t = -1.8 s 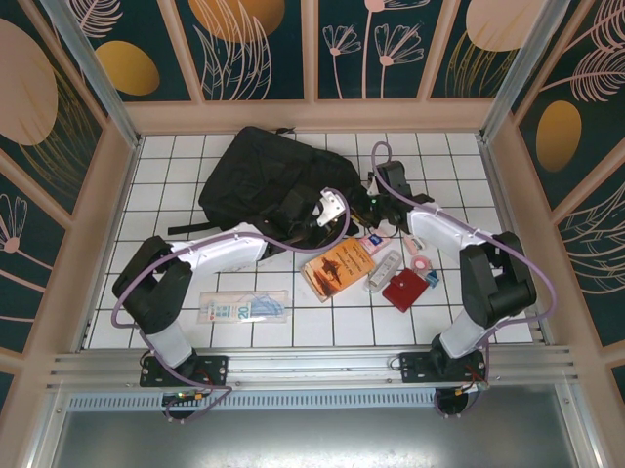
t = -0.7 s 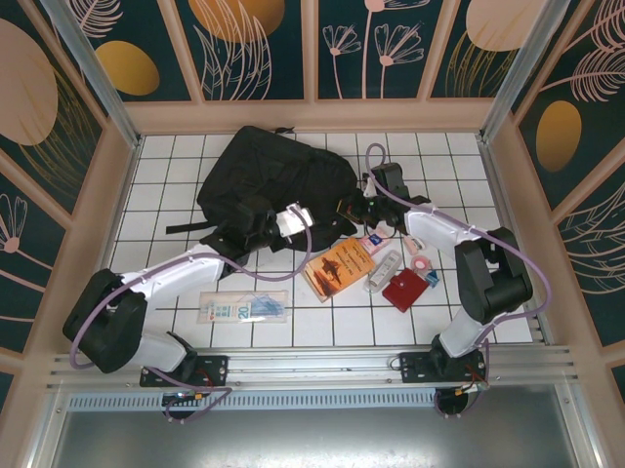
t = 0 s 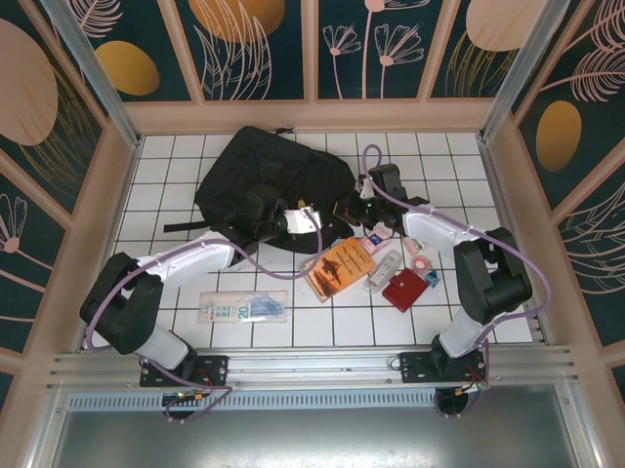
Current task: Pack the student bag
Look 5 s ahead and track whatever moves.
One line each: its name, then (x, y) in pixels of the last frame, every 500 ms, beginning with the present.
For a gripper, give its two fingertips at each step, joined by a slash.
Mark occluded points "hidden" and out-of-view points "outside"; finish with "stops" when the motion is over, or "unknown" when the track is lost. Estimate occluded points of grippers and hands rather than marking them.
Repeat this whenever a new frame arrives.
robot's left gripper: (303, 207)/(305, 220) (309, 211)/(310, 225) (316, 221)/(316, 225) (309, 226)/(309, 226) (288, 227)/(289, 227) (264, 220)/(267, 227) (251, 202)/(273, 217) (321, 167)/(341, 174) (332, 193)/(348, 195) (336, 199)/(343, 200) (332, 203)/(333, 203)
robot's right gripper: (335, 212)/(335, 212) (332, 213)/(332, 213) (331, 213)/(332, 214) (333, 213)/(333, 213) (343, 204)/(344, 204) (345, 202)/(345, 202) (340, 190)/(356, 199) (373, 178)/(386, 187) (376, 190)/(389, 199) (375, 192)/(387, 201) (358, 190)/(372, 201)

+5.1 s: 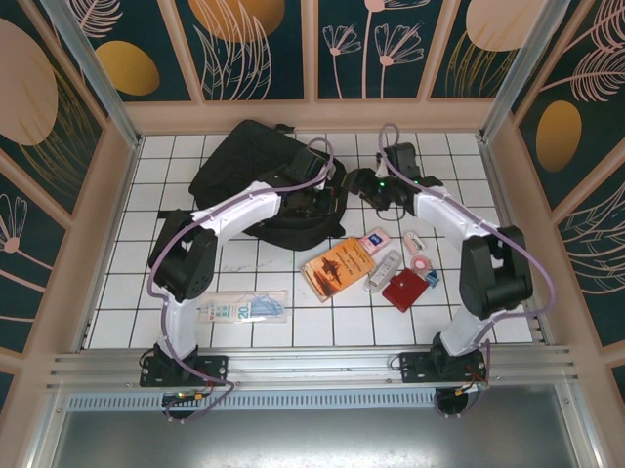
robot's left gripper: (331, 205)/(331, 206) (328, 210)/(329, 210) (324, 207)/(332, 207) (325, 205)/(333, 205) (312, 222)/(326, 225) (310, 223)/(327, 227) (311, 217)/(328, 219) (308, 218)/(325, 219) (304, 217)/(321, 218) (304, 217)/(320, 218) (309, 213)/(327, 214)
robot's right gripper: (346, 186)/(361, 196) (337, 199)/(337, 200) (342, 206)/(342, 206) (342, 206)/(343, 207) (341, 207)/(342, 207) (340, 207)/(341, 208) (339, 208)/(340, 209) (336, 204)/(338, 207) (339, 210)/(342, 213) (341, 212)/(342, 213) (341, 216)/(341, 216)

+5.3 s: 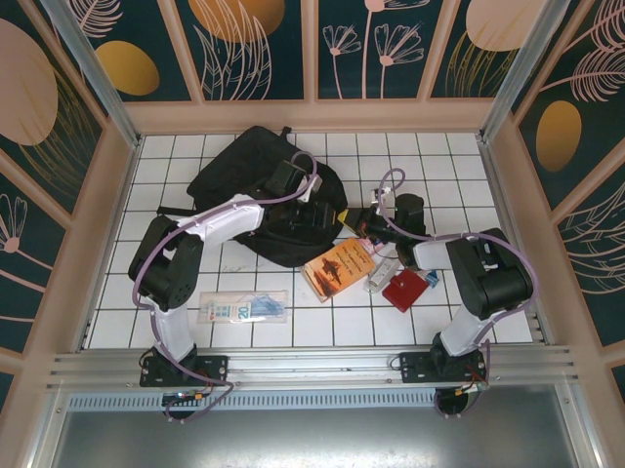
black backpack: (268, 195) (267, 195) (267, 195) (268, 193) (270, 187) (256, 197) (252, 199) (253, 201) (257, 199) (263, 195) (265, 190)
pink box with blue label: (374, 241) (374, 241) (374, 241) (374, 241) (374, 241) (374, 241) (374, 241) (374, 241) (376, 232) (378, 222) hidden
robot's left gripper: (313, 218)/(330, 219) (315, 221)/(333, 223) (316, 221)/(319, 221) (312, 203)/(312, 204) (298, 172)/(299, 172) (275, 167)/(276, 167) (278, 172)/(279, 172) (278, 174)/(278, 174) (276, 174)/(276, 174) (276, 155)/(276, 155) (280, 150)/(281, 150)
robot's right gripper: (340, 216)/(340, 217) (340, 216)/(340, 216) (340, 216)/(340, 216) (345, 213)/(346, 213) (352, 202)/(352, 202) (355, 180)/(374, 187) (375, 233)/(393, 243) (370, 224)/(387, 241) (365, 233)/(380, 250) (376, 230)/(384, 239) (350, 156)/(359, 164)

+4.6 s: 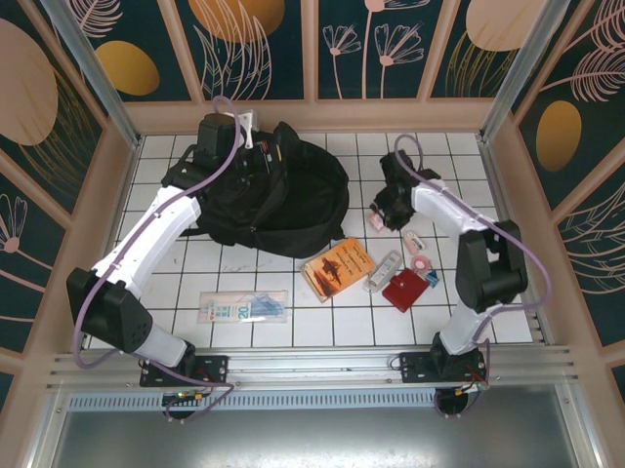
small pink and white stapler: (413, 243) hidden hidden hidden (413, 243) (413, 243) (411, 243) (405, 242) (403, 233) (357, 184) hidden
robot's left gripper: (275, 152)/(276, 152) (282, 149)/(282, 149) (295, 135)/(295, 134) (295, 133)/(296, 133) (276, 150)/(277, 150) (277, 155)/(278, 155) (279, 156)/(279, 156) (280, 157)/(280, 156) (279, 157)/(280, 157) (279, 151)/(279, 151) (284, 138)/(285, 138)
robot's right gripper: (379, 213)/(387, 223) (328, 158)/(338, 165) (292, 176)/(301, 183) (272, 166)/(288, 182) (301, 151)/(319, 162) (397, 215)/(421, 230) (398, 228)/(427, 241) (392, 238)/(411, 246) (399, 236)/(409, 240) (356, 169)/(366, 174) (294, 174)/(303, 178)

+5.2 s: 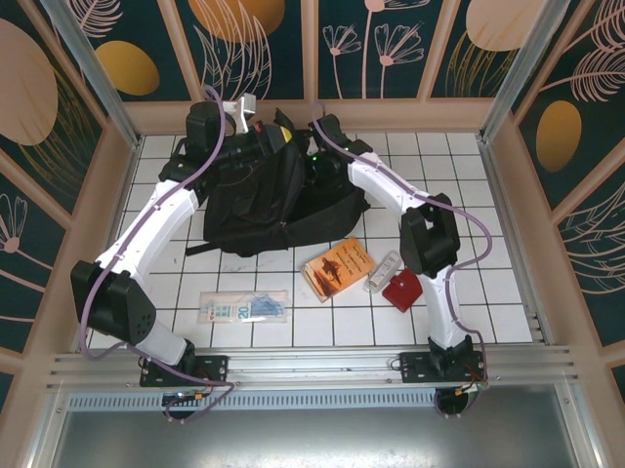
black backpack: (278, 188) (277, 194) (275, 200) (268, 203) (262, 206) (262, 206) (262, 206) (262, 205) (268, 202) (279, 196) (281, 201)
blue binder clip: hidden hidden (431, 279) (431, 279) (431, 279) (431, 279) (430, 277) (377, 209) hidden hidden hidden
robot's left gripper: (286, 135)/(287, 135) (285, 133)/(285, 133) (281, 151)/(282, 151) (272, 158)/(272, 157) (271, 157)/(271, 157) (271, 157)/(271, 157) (271, 157)/(271, 157) (273, 156)/(273, 156) (277, 144)/(278, 144) (287, 136)/(287, 135) (285, 135)/(285, 135)
robot's right gripper: (281, 173)/(291, 180) (277, 166)/(293, 178) (347, 163)/(366, 175) (420, 248)/(440, 264) (426, 266)/(443, 281) (426, 273)/(440, 285) (429, 270)/(438, 279) (396, 201)/(405, 208) (316, 164)/(325, 169) (287, 177)/(297, 183) (278, 175)/(296, 187)

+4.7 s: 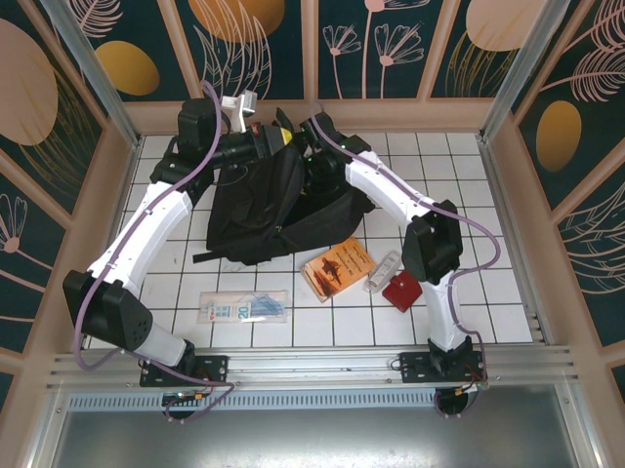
black backpack: (283, 194) (279, 205) (275, 210) (273, 210) (273, 210) (273, 210) (273, 210) (270, 207) (272, 204) (276, 204) (278, 205)
pink tape roll: hidden (420, 263) (420, 263) (420, 263) (420, 263) (420, 263) (418, 259) (373, 193) (321, 187) hidden hidden
robot's left gripper: (287, 136)/(288, 135) (283, 144)/(283, 144) (279, 160)/(279, 159) (278, 161)/(278, 161) (277, 162)/(277, 161) (277, 162)/(277, 161) (277, 162)/(277, 162) (279, 157)/(280, 157) (284, 153)/(284, 153) (287, 144)/(287, 144) (284, 142)/(284, 142)
robot's right gripper: (277, 176)/(293, 187) (295, 177)/(315, 187) (380, 224)/(409, 242) (411, 259)/(433, 275) (409, 257)/(436, 274) (408, 257)/(431, 272) (413, 258)/(427, 267) (377, 179)/(392, 187) (309, 180)/(325, 187) (273, 186)/(292, 199) (273, 179)/(295, 193)

